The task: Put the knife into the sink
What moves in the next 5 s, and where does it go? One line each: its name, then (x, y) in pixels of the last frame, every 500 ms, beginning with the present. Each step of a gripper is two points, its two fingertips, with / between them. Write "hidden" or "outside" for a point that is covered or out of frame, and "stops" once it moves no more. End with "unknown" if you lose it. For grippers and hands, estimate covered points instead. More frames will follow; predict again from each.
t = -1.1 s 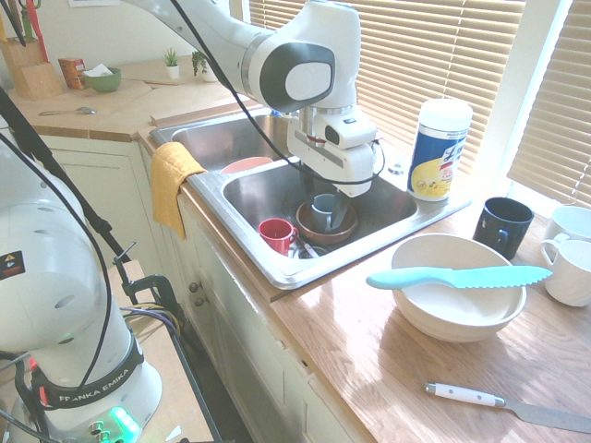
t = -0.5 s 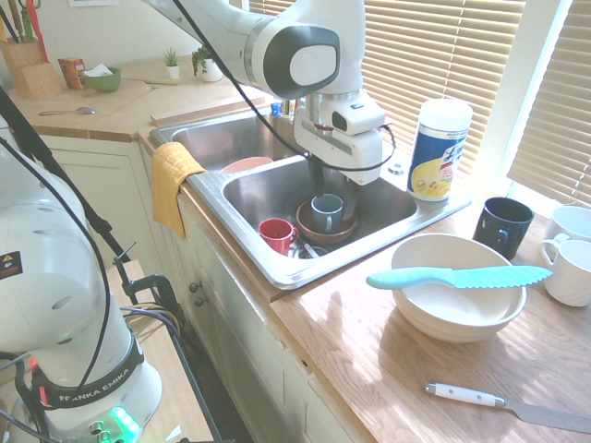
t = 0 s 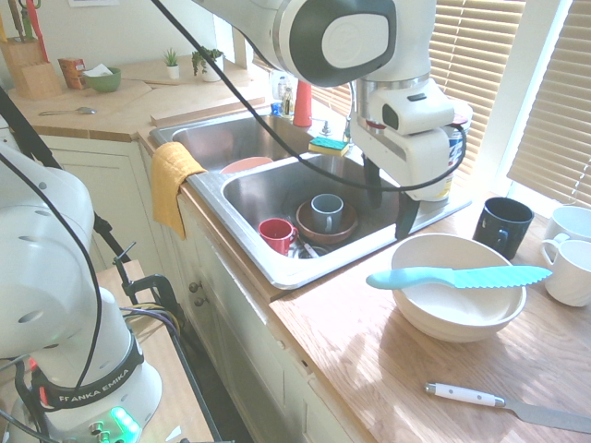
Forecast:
light blue plastic knife: (458, 278) (458, 278) (458, 278) (458, 278) (458, 277) (455, 270) (453, 264) (428, 227) (379, 155) (326, 177) (324, 213)
gripper: (400, 229)/(376, 202) (430, 274)/(406, 238) (444, 293)/(420, 255) (443, 293)/(419, 256) (443, 291)/(420, 258) (437, 284)/(427, 269) (428, 277)/(423, 270) (433, 237)/(427, 231) (374, 160)/(368, 157) (316, 182)/(311, 180) (321, 222)/(315, 220)

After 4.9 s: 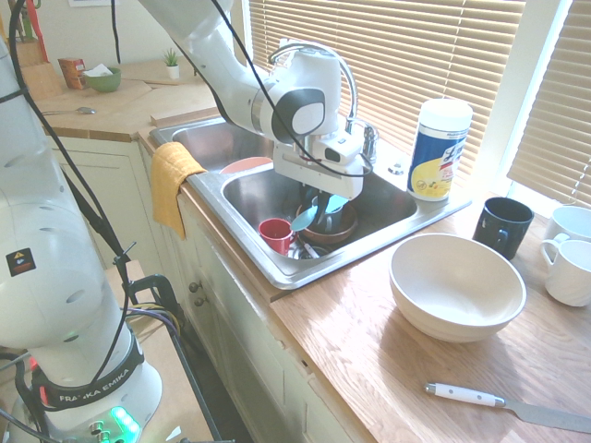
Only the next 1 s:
light blue plastic knife: (321, 209) (340, 232) (348, 238)
gripper: (319, 217)/(314, 215) (332, 239)/(327, 236) (335, 250)/(331, 247)

